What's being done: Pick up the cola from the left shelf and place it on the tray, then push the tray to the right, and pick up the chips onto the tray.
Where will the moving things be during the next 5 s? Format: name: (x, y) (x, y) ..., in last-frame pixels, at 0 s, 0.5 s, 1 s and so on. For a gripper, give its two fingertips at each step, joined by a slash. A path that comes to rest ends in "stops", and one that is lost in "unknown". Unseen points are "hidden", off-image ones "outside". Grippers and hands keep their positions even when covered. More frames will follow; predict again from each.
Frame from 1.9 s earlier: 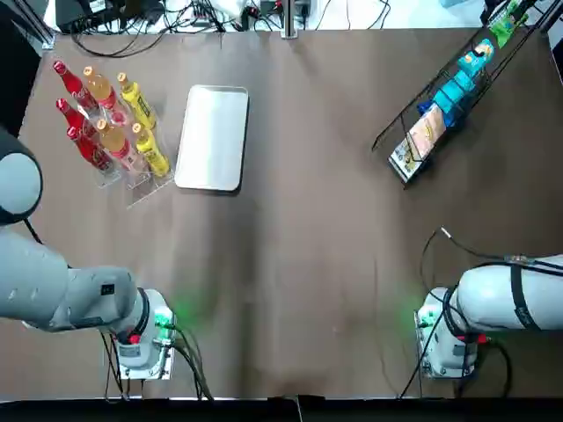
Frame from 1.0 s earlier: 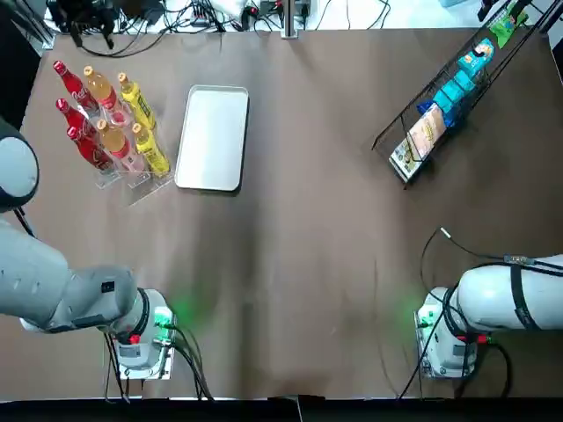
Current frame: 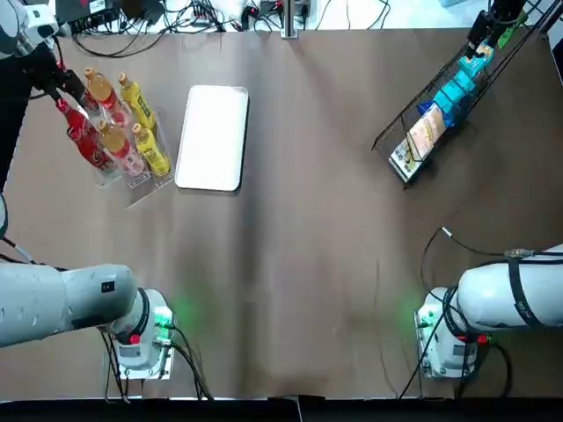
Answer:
red cola bottle: (80, 124) (80, 124) (80, 124) (78, 119) (77, 97) (123, 87) (173, 99) (204, 111) (208, 116) stops
teal chips bag: (476, 58) (478, 59) (479, 60) (480, 59) (483, 57) (487, 51) (492, 43) (488, 37) (469, 36) (449, 36) (434, 35)
left gripper: (61, 105)/(85, 102) (64, 107)/(81, 104) (66, 109)/(76, 106) (64, 105)/(73, 102) (57, 77)/(67, 74) (105, 63)/(115, 60) (159, 77)/(169, 75) (191, 89)/(203, 87) (179, 90)/(200, 88) (168, 97)/(189, 95) (174, 119)/(188, 118)
right gripper: (467, 55)/(488, 49) (470, 58)/(484, 53) (473, 61)/(480, 57) (474, 60)/(480, 58) (479, 55)/(485, 53) (484, 49)/(489, 48) (487, 42)/(492, 40) (483, 36)/(488, 35) (463, 35)/(468, 34) (442, 35)/(448, 34) (427, 32)/(433, 31)

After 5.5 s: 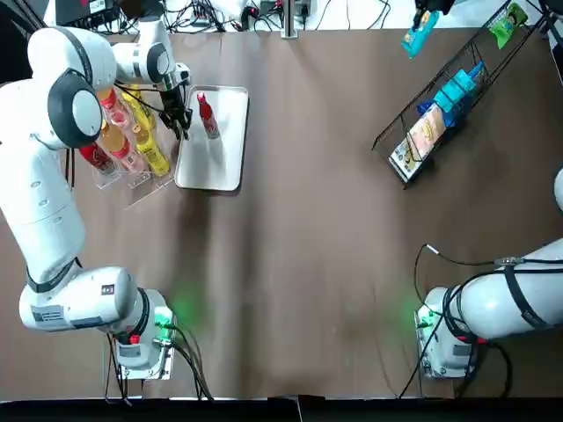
red cola bottle: (208, 116) (211, 115) (224, 116) (254, 120) (295, 129) (296, 130) stops
white rectangular tray: (212, 138) (215, 137) (227, 138) (256, 143) (296, 151) (297, 151) stops
teal chips bag: (420, 33) (411, 43) (402, 55) (386, 73) (361, 95) (351, 108) (341, 120) (333, 132) (329, 134) (317, 146) (316, 149)
left gripper: (179, 140)/(187, 139) (184, 139)/(190, 138) (196, 139)/(200, 138) (225, 144)/(228, 143) (263, 155)/(267, 154) (223, 116)/(235, 116) (183, 77)/(204, 77) (142, 38)/(172, 39) (95, 24)/(125, 23) stops
right gripper: (413, 29)/(419, 28) (406, 39)/(411, 38) (397, 51)/(402, 50) (380, 69)/(386, 68) (355, 91)/(360, 91) (345, 105)/(350, 104) (336, 118)/(341, 117) (327, 131)/(332, 130) (325, 134)/(329, 133) (316, 134)/(322, 133) (329, 110)/(337, 109)

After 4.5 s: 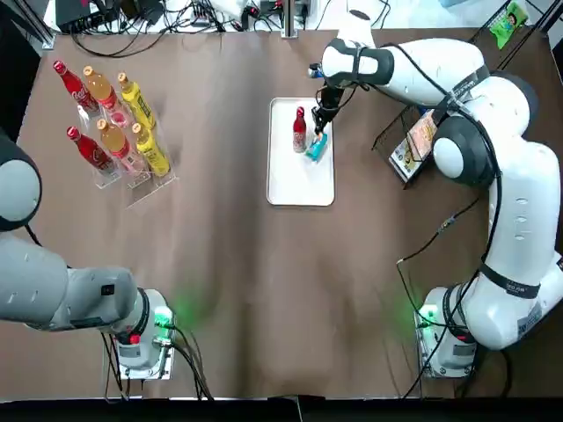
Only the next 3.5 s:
right gripper: (316, 134)/(321, 133) (330, 108)/(338, 107) (344, 82)/(356, 82) (391, 39)/(405, 41) (434, 14)/(456, 18) (446, 14)/(471, 16) (453, 16)/(480, 17) (460, 19)/(489, 18)

